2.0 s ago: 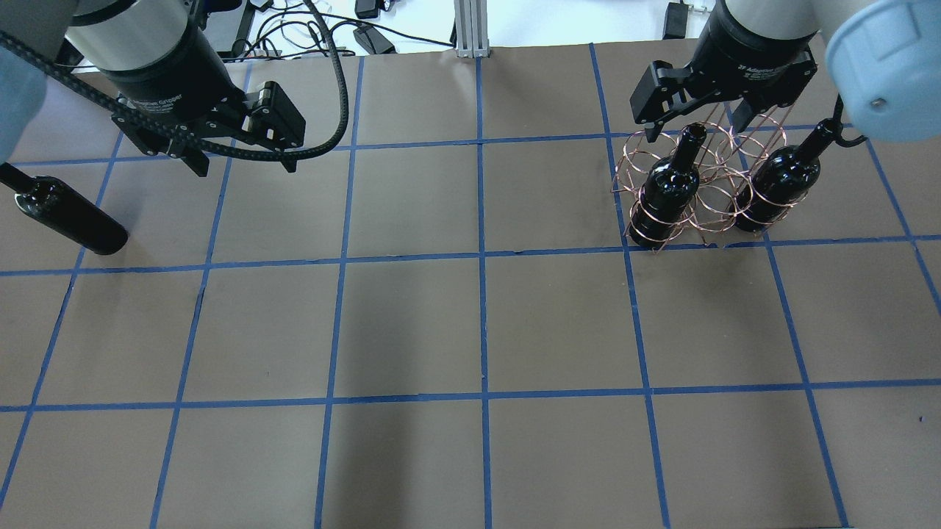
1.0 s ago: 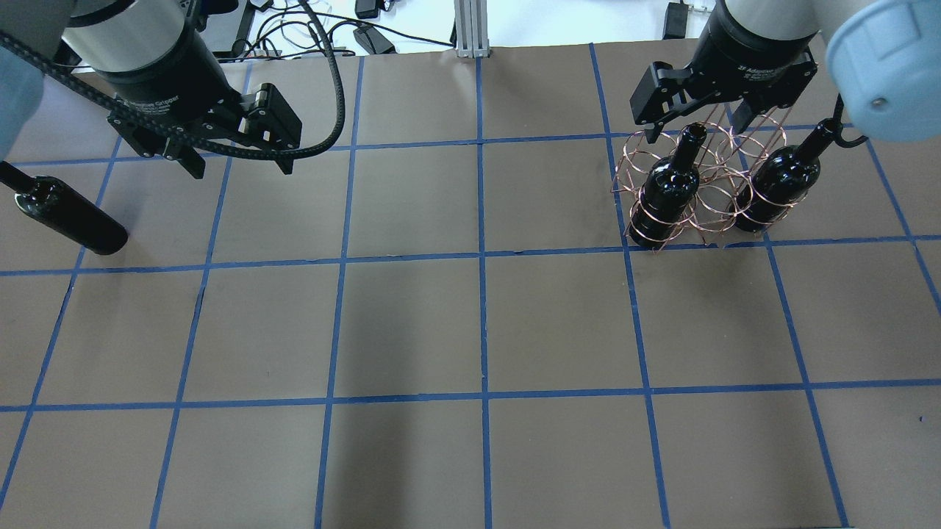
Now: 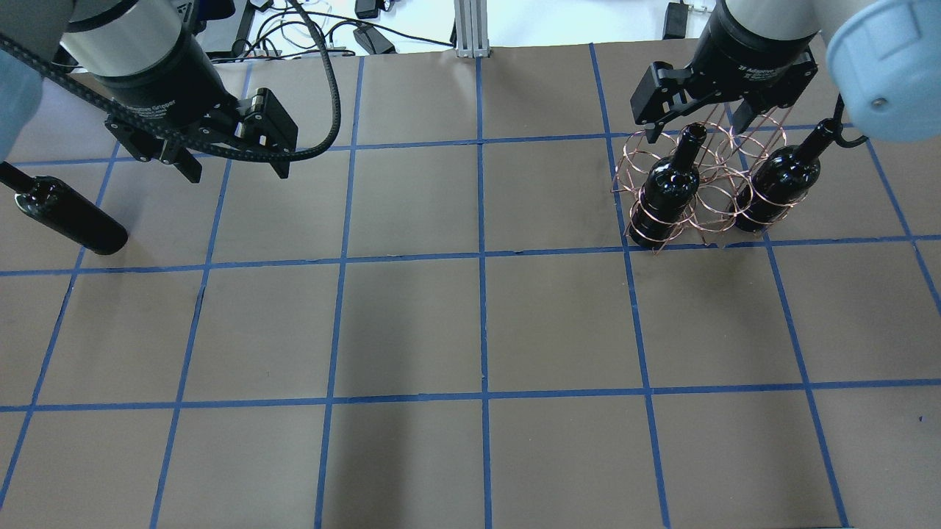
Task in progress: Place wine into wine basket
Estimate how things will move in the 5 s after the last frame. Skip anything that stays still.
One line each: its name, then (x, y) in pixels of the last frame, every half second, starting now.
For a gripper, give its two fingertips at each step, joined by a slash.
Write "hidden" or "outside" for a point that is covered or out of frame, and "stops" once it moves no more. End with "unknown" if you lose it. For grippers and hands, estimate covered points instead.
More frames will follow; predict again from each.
robot's left gripper: (201, 177)/(282, 173) (116, 156)/(193, 154) outside/(64, 147) outside outside/(6, 144) outside/(22, 155) outside/(27, 163) outside/(26, 170) outside/(24, 175) stops

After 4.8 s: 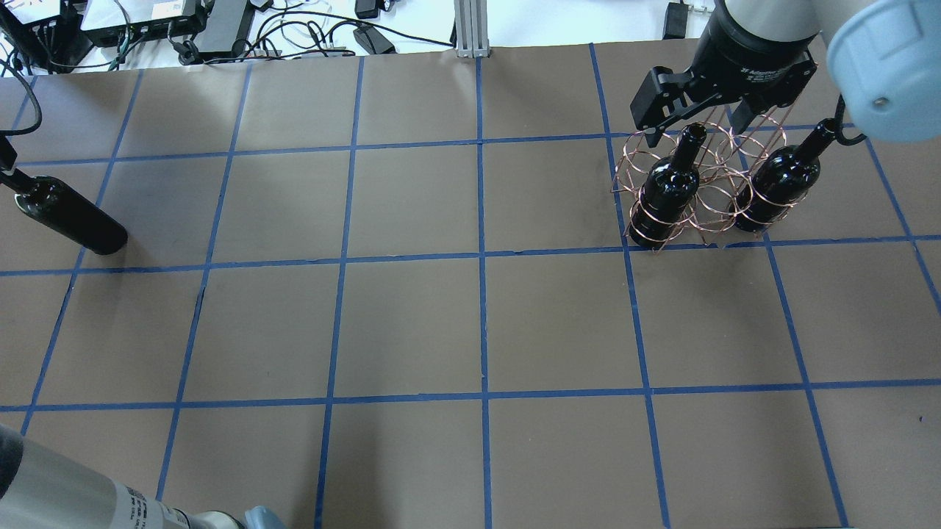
dark wine bottle: (68, 212) (68, 202) (132, 184) (207, 176) (288, 221) (329, 260) (334, 293) (340, 326) (341, 340) stops
robot's left gripper: outside/(19, 179) outside/(18, 171) (44, 137)/(67, 136) (157, 138)/(180, 134) (248, 175)/(272, 170) (304, 255)/(329, 249) (312, 296)/(337, 291) (307, 310)/(332, 306) (306, 316)/(331, 312) (307, 317)/(332, 313) (285, 305)/(344, 296)

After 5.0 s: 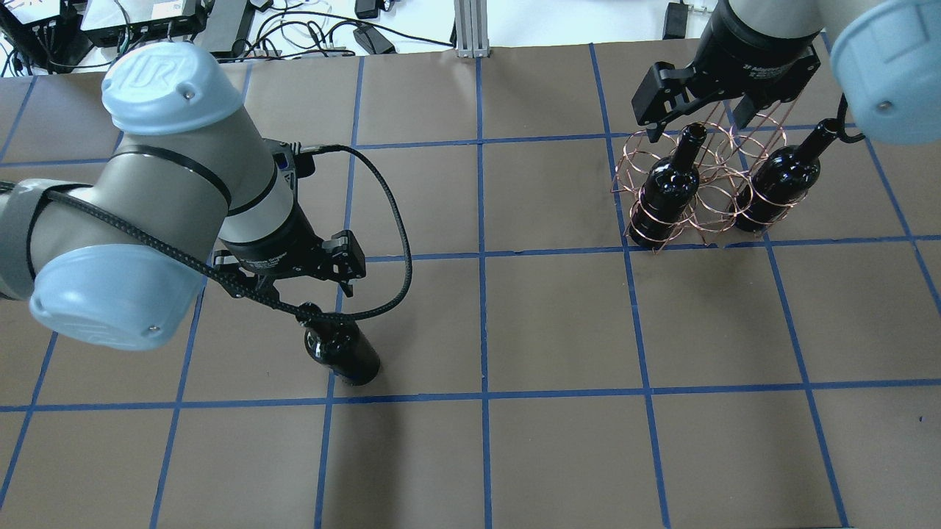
robot's left gripper: (281, 302)/(344, 292) (211, 236)/(290, 220) (98, 183)/(178, 165) (27, 201)/(109, 180) outside/(84, 193) outside/(81, 200) stops
robot's right gripper: (654, 134)/(735, 121) (635, 134)/(720, 128) (505, 191)/(593, 195) (356, 267)/(441, 277) (278, 294)/(358, 307) (269, 315)/(344, 324) (281, 320)/(352, 327) (288, 321)/(354, 327) (293, 323)/(354, 329) (299, 327)/(349, 331) (304, 329)/(342, 332)

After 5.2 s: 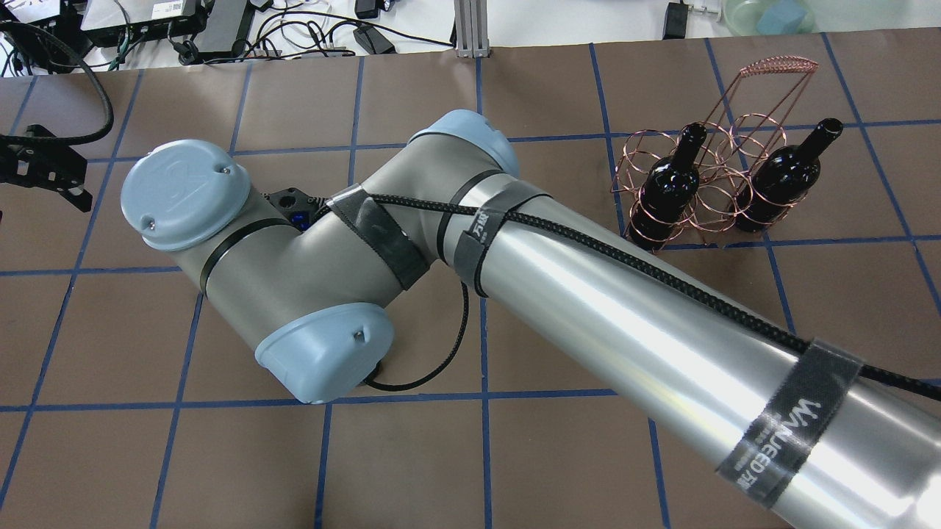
dark wine bottle: (341, 347) (361, 332) (457, 279) (585, 239) (715, 219) (781, 190) (773, 149) (756, 129) (749, 129) (747, 136) (746, 142)
robot's left gripper: (2, 220)/(85, 205) (2, 221)/(86, 205) (3, 221)/(86, 206) (39, 212)/(120, 194) (109, 210)/(190, 190) (149, 227)/(230, 208) (157, 236)/(238, 216) stops
robot's right gripper: (310, 330)/(336, 333) (313, 325)/(337, 328) (402, 262)/(429, 266) (585, 188)/(616, 189) (735, 170)/(767, 166) (821, 137)/(852, 131) (801, 97)/(829, 91) (785, 77)/(810, 70) (772, 86)/(797, 79) (771, 94)/(795, 87) (770, 99)/(794, 92)

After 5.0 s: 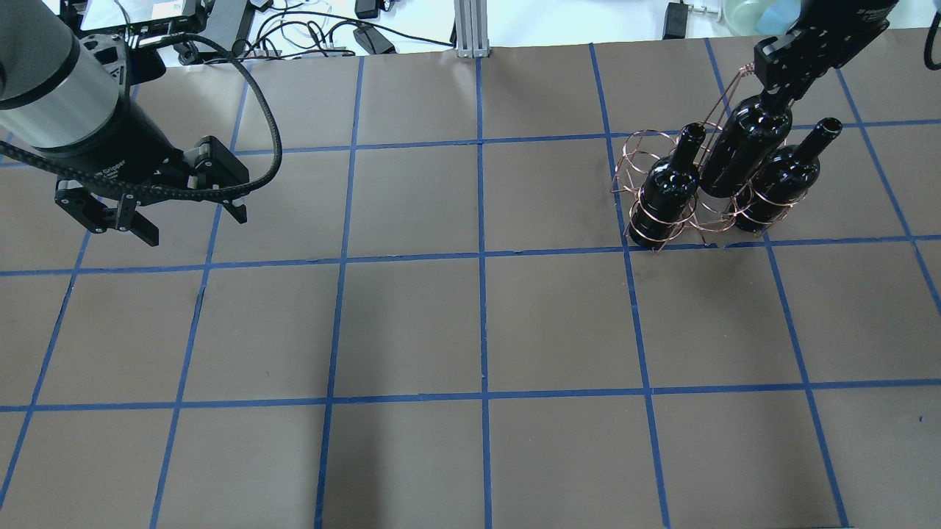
dark wine bottle: (745, 143) (753, 141) (752, 142) (747, 152) (741, 164) (733, 174) (726, 181) (723, 186) stops
robot's left gripper: (161, 238)/(241, 218) (162, 238)/(242, 217) (162, 238)/(242, 218) (161, 238)/(241, 217) (162, 238)/(242, 217) (161, 238)/(241, 218) (161, 237)/(241, 217) (160, 237)/(241, 217) (160, 236)/(241, 217) (182, 225)/(263, 210) (190, 220)/(270, 206)
robot's right gripper: (771, 100)/(794, 92) (782, 98)/(805, 89) (778, 98)/(801, 90) (774, 106)/(796, 98) (763, 122)/(785, 114) (751, 135)/(771, 127) (742, 141)/(762, 134) (737, 144)/(759, 137) (733, 122)/(794, 101) (693, 121)/(771, 108) (618, 147)/(702, 142)

